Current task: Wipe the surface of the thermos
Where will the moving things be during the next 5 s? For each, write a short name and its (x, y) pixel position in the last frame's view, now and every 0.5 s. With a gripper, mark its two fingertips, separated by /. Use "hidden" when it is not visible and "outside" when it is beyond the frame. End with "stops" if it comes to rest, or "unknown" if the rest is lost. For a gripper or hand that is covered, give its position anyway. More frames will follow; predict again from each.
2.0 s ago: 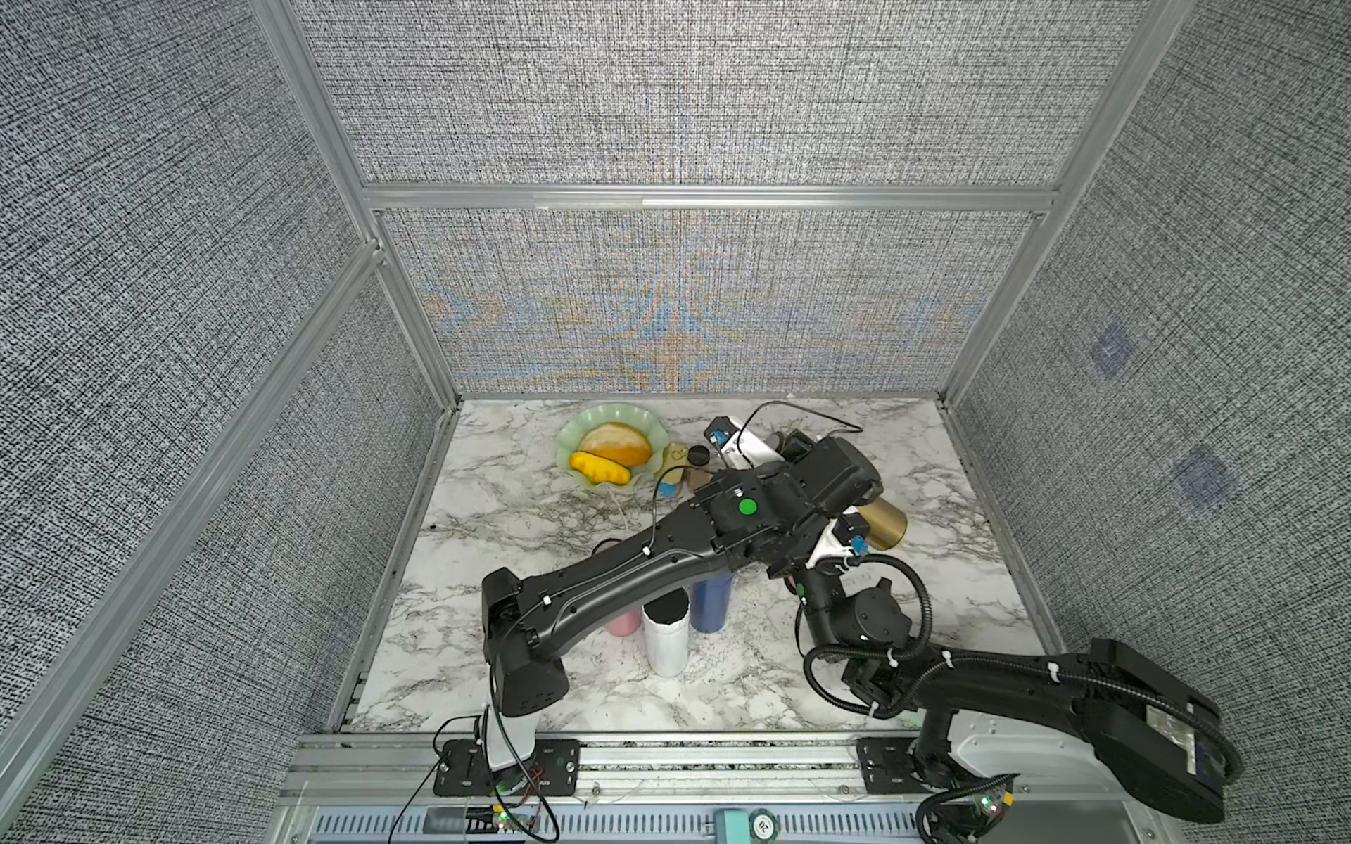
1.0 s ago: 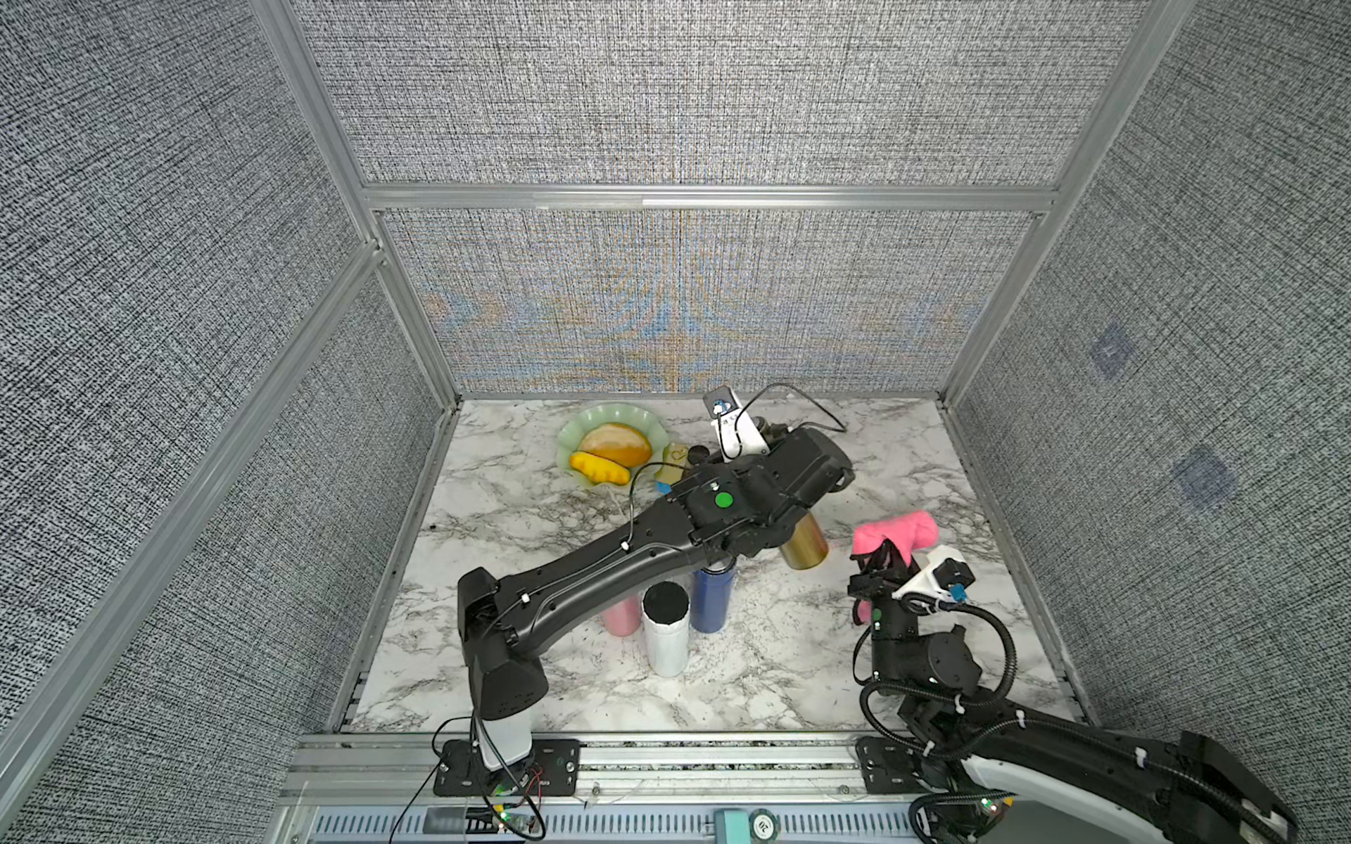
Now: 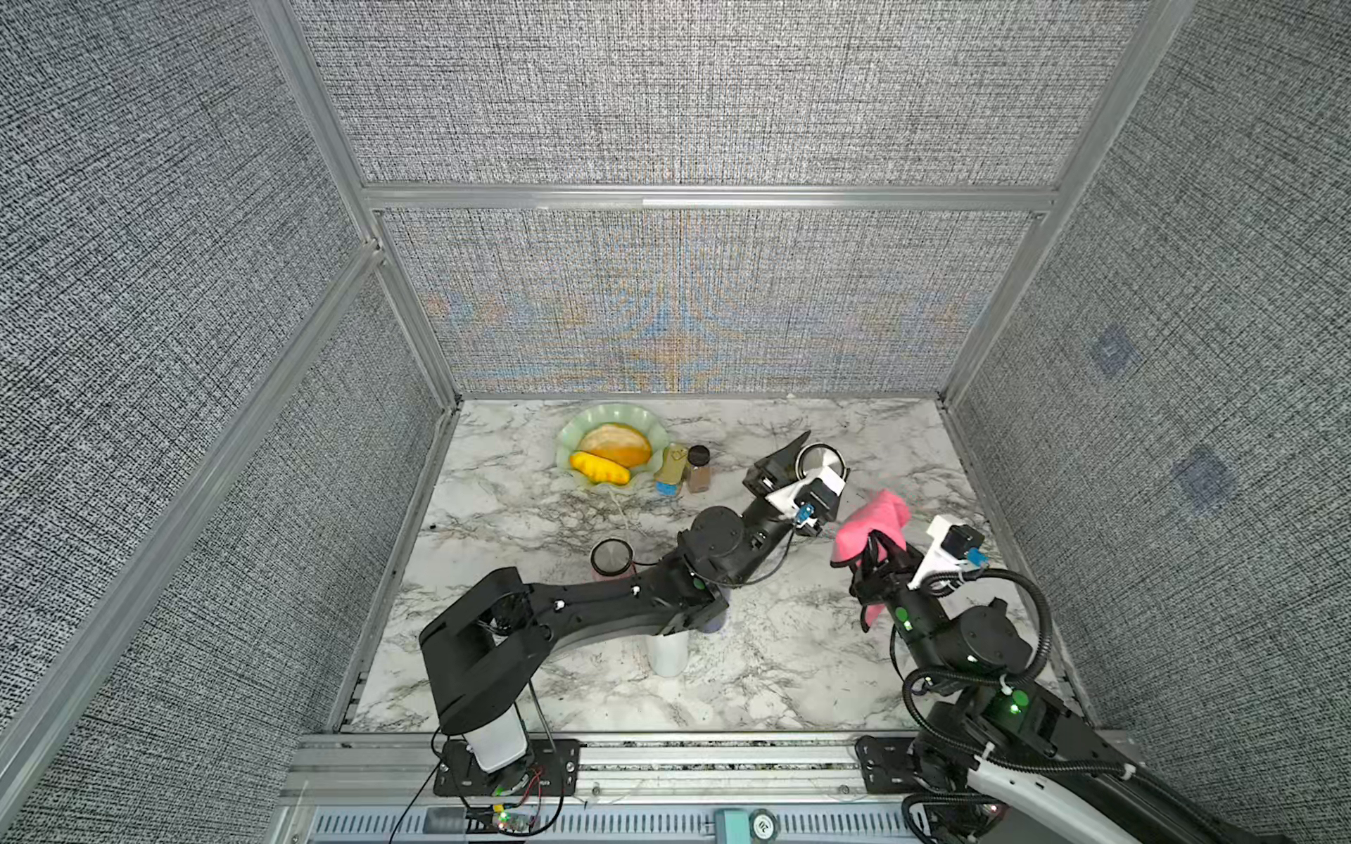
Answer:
gold thermos: (798, 473) (784, 470) (800, 452) (768, 473) (748, 461) (754, 433) (750, 444) (749, 435) (747, 452) (733, 448) (729, 447)
pink cloth: (872, 536) (864, 527) (867, 504) (845, 473) (826, 464) (832, 485) (820, 503) (813, 500) (807, 488) (799, 470) (803, 465)
robot's left gripper: (808, 432)/(844, 466) (821, 450)/(839, 494) (850, 444)/(855, 491) (818, 464)/(823, 512) (796, 450)/(805, 494) (791, 413)/(808, 455) (790, 435)/(802, 474) (791, 424)/(803, 462) (795, 453)/(801, 492) (782, 433)/(795, 474) (778, 427)/(793, 468)
robot's right gripper: (864, 521)/(868, 521) (843, 516)/(846, 514) (867, 489)/(870, 488) (820, 433)/(824, 433) (804, 457)/(808, 456) (806, 481)/(810, 479) (797, 500)/(800, 498) (789, 498)/(793, 495) (785, 490)/(788, 487) (785, 468)/(788, 467) (786, 462)/(789, 461)

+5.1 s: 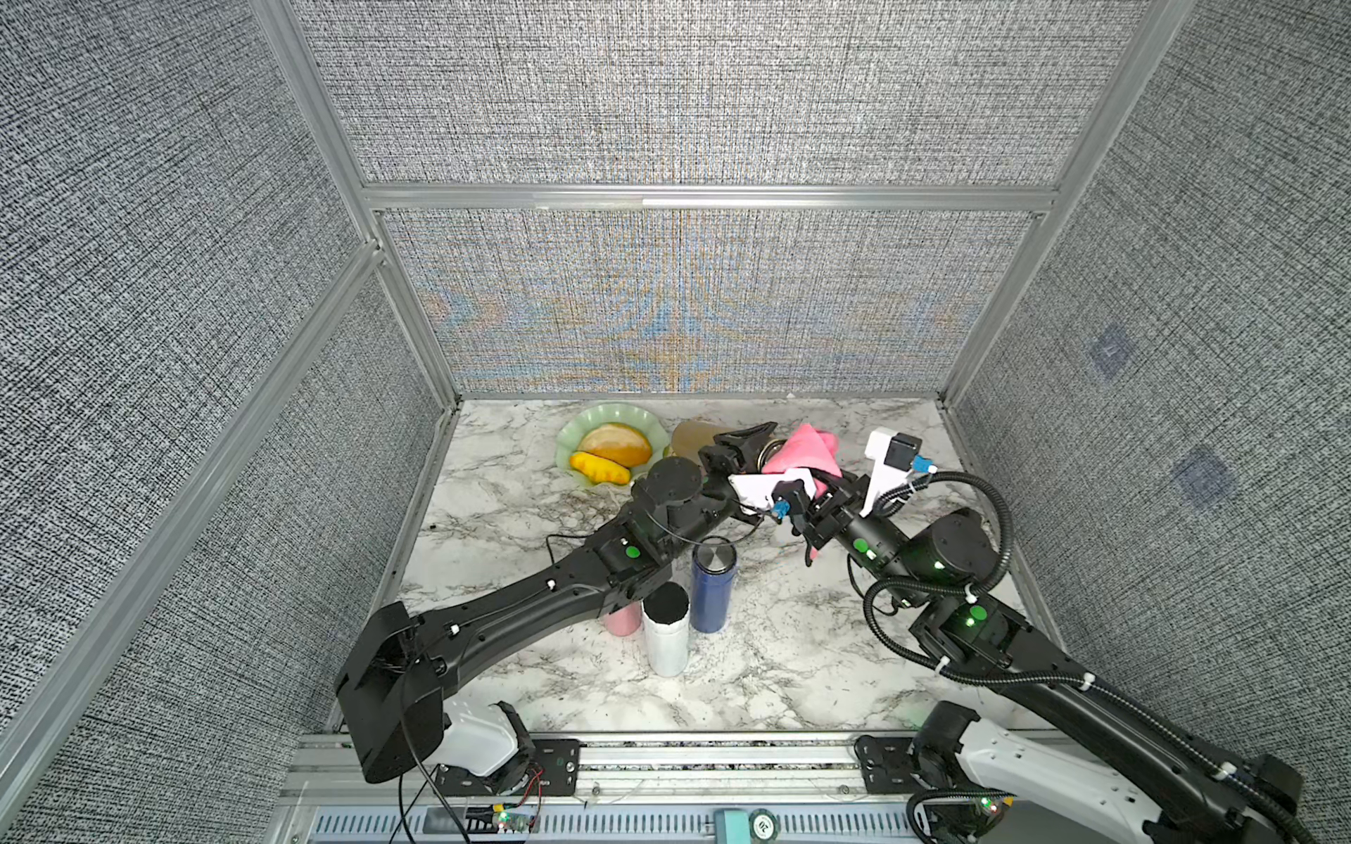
gold thermos: (728, 447) (726, 429) (724, 409) (694, 394) (722, 441) (739, 457) (739, 452) (757, 456) (771, 457) stops
pink cloth: (804, 464) (802, 486) (800, 509) (787, 507) (785, 499) (769, 509) (761, 516) (770, 526) (780, 527) stops
robot's left gripper: (777, 425)/(793, 466) (764, 413)/(785, 453) (728, 361)/(772, 395) (651, 347)/(704, 368) (707, 376)/(747, 406) (724, 393)/(765, 429) (729, 389)/(769, 428) (745, 389)/(784, 425) (763, 391)/(799, 429) (774, 387)/(808, 425) (778, 384)/(813, 421)
robot's right gripper: (784, 461)/(787, 459) (781, 455)/(784, 453) (792, 486)/(795, 486) (767, 496)/(769, 495) (776, 479)/(777, 478) (762, 499)/(763, 497) (760, 502)/(762, 501) (772, 518)/(774, 516) (789, 515)/(791, 513) stops

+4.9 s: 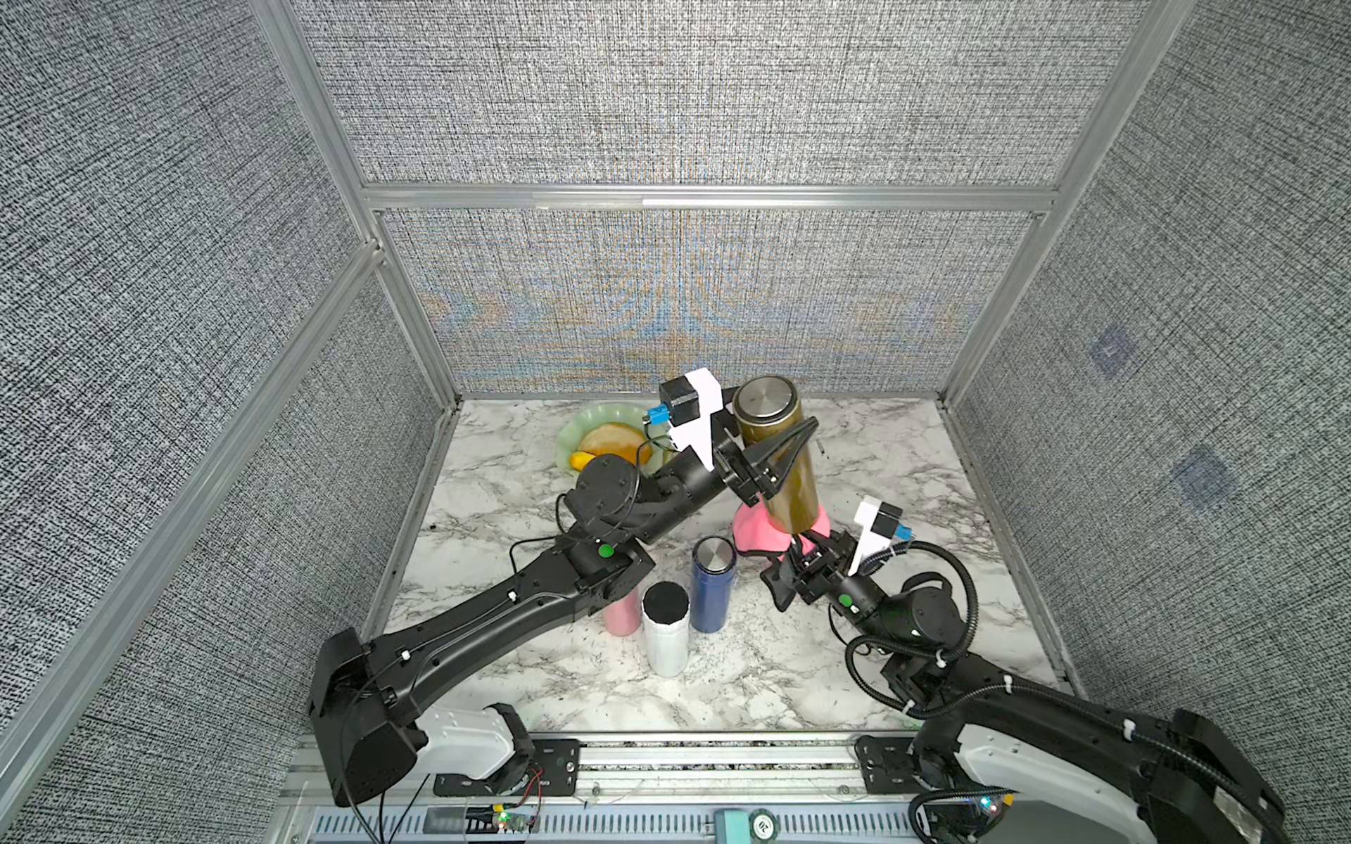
gold thermos: (779, 454) (752, 447) (617, 464) hidden hidden (515, 477) (515, 477) (504, 483) stops
pink cloth: (781, 525) (796, 527) (859, 526) (893, 534) (903, 544) (899, 543) (896, 541) stops
robot's left gripper: (779, 383)/(814, 420) (747, 376)/(785, 406) (566, 402)/(612, 404) (480, 443)/(523, 429) (468, 441)/(507, 425) (479, 443)/(516, 433) (492, 438)/(528, 429) (468, 441)/(507, 425) (419, 397)/(477, 359) (509, 405)/(567, 379) (586, 404)/(638, 395)
robot's right gripper: (779, 515)/(781, 513) (794, 523)/(796, 521) (852, 507)/(856, 507) (903, 522)/(908, 523) (907, 538)/(912, 540) (902, 536)/(906, 538) (898, 535)/(903, 537) stops

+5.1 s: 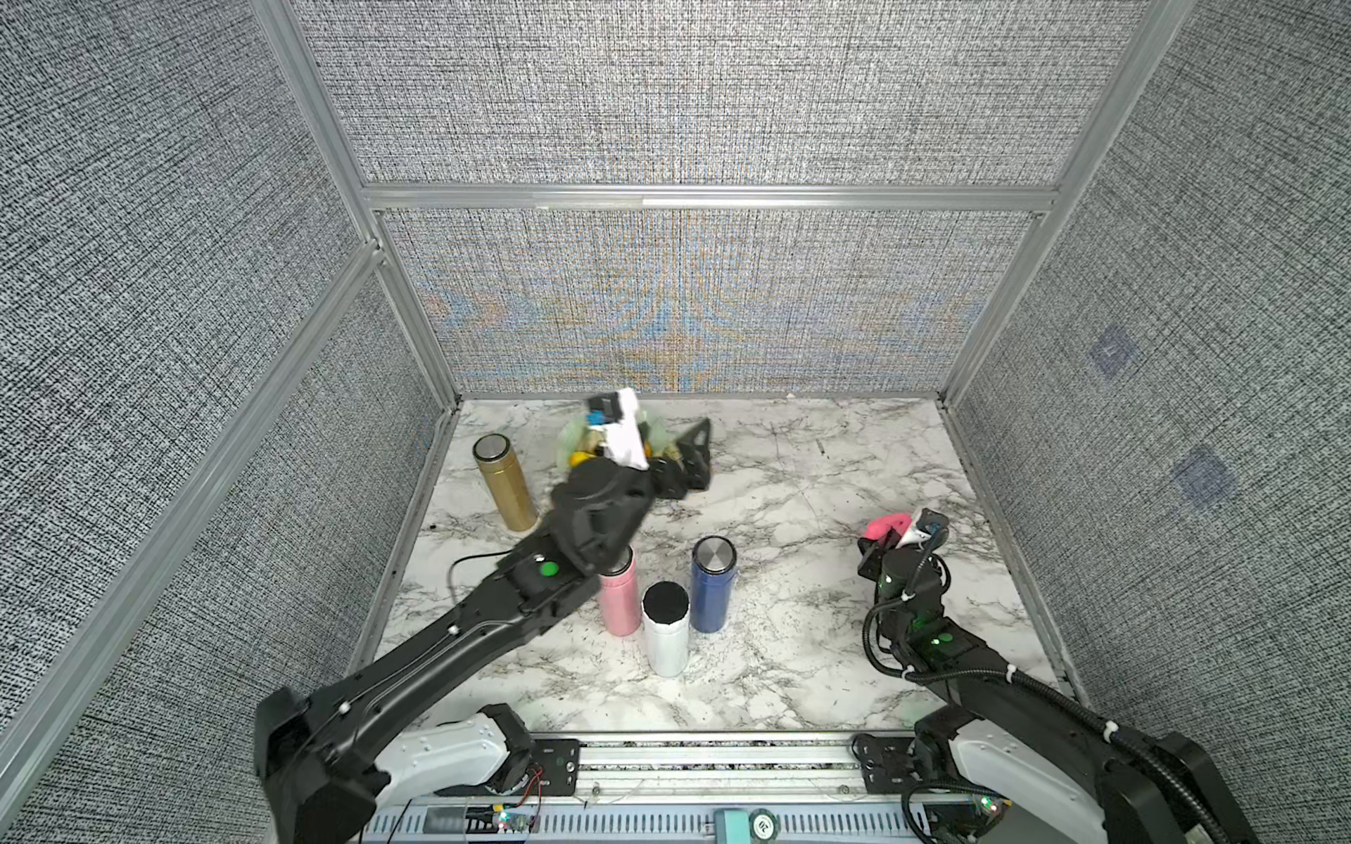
robot's left gripper: (647, 424)/(707, 422) (752, 476)/(824, 476) (786, 524)/(851, 534) (728, 381)/(806, 373) (639, 375)/(719, 367) (599, 403)/(692, 380) (587, 353)/(710, 326) (510, 355)/(624, 376) (623, 455)/(704, 484) (688, 512)/(746, 524) (690, 536)/(740, 527)

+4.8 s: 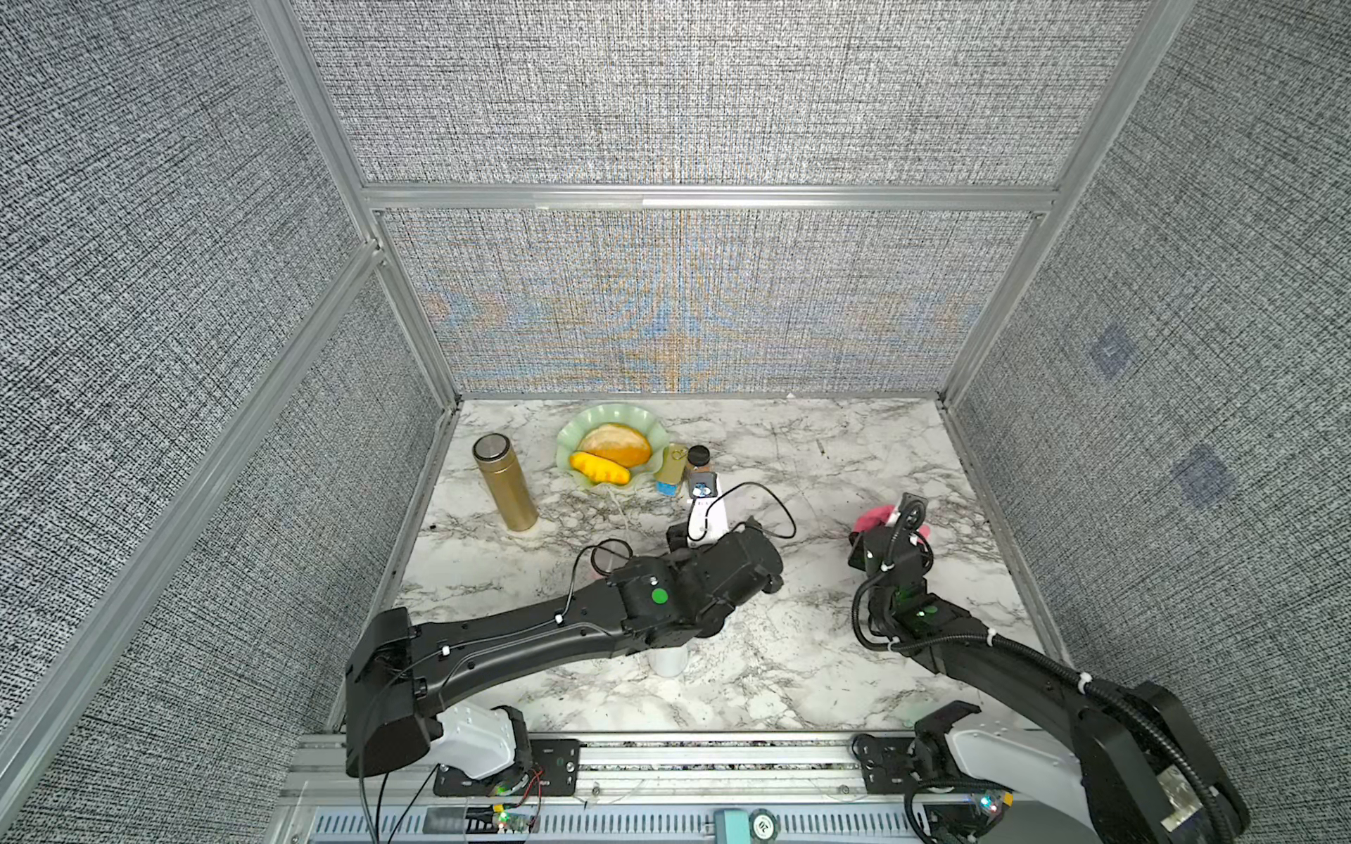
pink cloth: (891, 527) (891, 527) (891, 527) (891, 527) (891, 527) (891, 527) (891, 527) (891, 527) (885, 526) (849, 536) (827, 555)
blue thermos: hidden hidden (711, 584) (711, 584) (716, 586) (721, 587) (723, 587) (724, 587) hidden (785, 523) (784, 528)
robot's left gripper: (699, 522)/(751, 520) (688, 540)/(738, 527) (684, 547)/(735, 531) (679, 546)/(731, 532) (694, 549)/(741, 536) (695, 554)/(742, 540) (702, 551)/(735, 541) (714, 515)/(756, 510) (765, 456)/(810, 474) (770, 467)/(810, 499) (781, 488)/(817, 525)
robot's right gripper: (883, 524)/(887, 525) (882, 524)/(887, 526) (883, 524)/(887, 525) (883, 523)/(887, 525) (883, 523)/(888, 525) (883, 523)/(888, 524) (883, 523)/(888, 524) (883, 523)/(887, 524) (884, 520)/(888, 522) (840, 532)/(842, 530) (809, 546)/(811, 544)

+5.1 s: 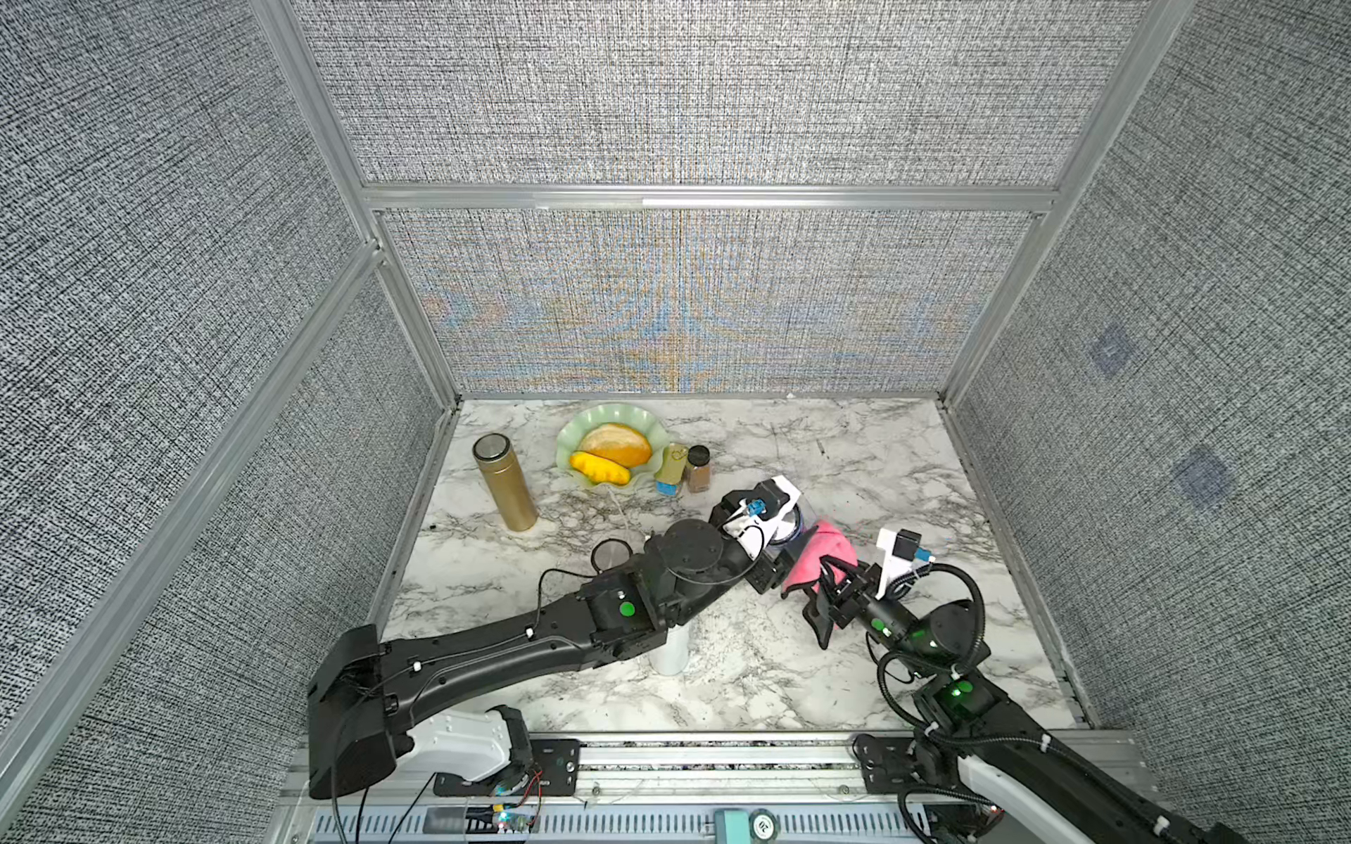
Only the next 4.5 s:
robot's left gripper: (780, 492)/(816, 528) (783, 489)/(821, 521) (786, 477)/(825, 509) (773, 479)/(814, 506) (780, 488)/(819, 518) (793, 491)/(829, 527) (765, 510)/(799, 549) (757, 499)/(789, 538) (757, 498)/(789, 536) (768, 513)/(795, 556)
robot's right gripper: (808, 550)/(810, 549) (807, 550)/(809, 548) (795, 549)/(798, 547) (804, 541)/(807, 539) (806, 554)/(809, 553) (813, 561)/(817, 560) (799, 530)/(802, 529) (797, 520)/(799, 519) (793, 535)/(796, 534) (797, 552)/(800, 551)

